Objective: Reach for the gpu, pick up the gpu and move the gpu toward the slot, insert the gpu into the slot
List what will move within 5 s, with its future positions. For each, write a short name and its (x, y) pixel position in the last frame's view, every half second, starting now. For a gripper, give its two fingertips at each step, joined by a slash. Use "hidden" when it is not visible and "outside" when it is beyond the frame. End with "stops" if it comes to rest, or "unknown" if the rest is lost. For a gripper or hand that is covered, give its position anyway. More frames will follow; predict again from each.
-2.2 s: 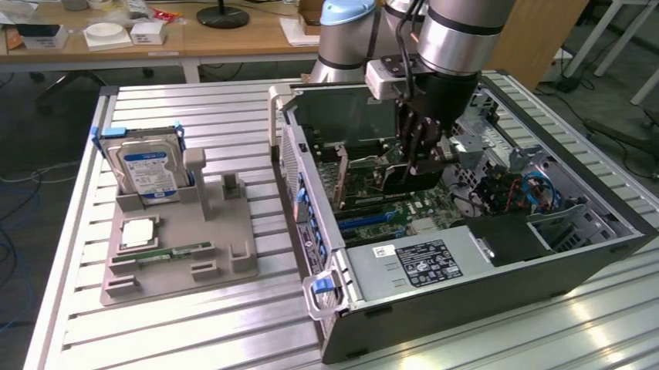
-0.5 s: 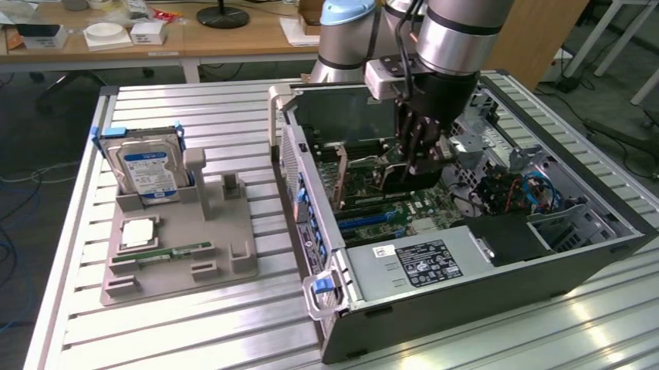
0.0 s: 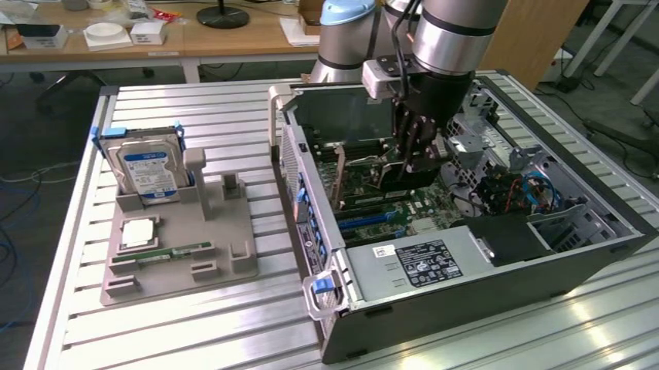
graphics card: (388, 178) (386, 179) (383, 180) (380, 183) (377, 186) (374, 189) (373, 190) stops
gripper: (400, 171)/(404, 179) (397, 173)/(401, 181) (395, 175)/(399, 183) (390, 178)/(394, 186) (386, 182)/(390, 189) (385, 186)/(389, 193) stops

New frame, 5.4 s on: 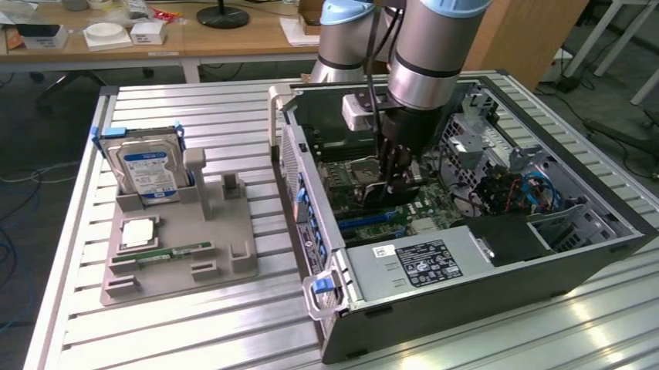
graphics card: (371, 195) (370, 197) (368, 200) (368, 202) (367, 203) (367, 204) stops
gripper: (383, 191)/(387, 198) (382, 193)/(386, 201) (381, 196)/(385, 203) (381, 197)/(384, 205) (380, 197)/(383, 205) (380, 199)/(384, 207) (380, 200)/(384, 208) (379, 201)/(382, 208) stops

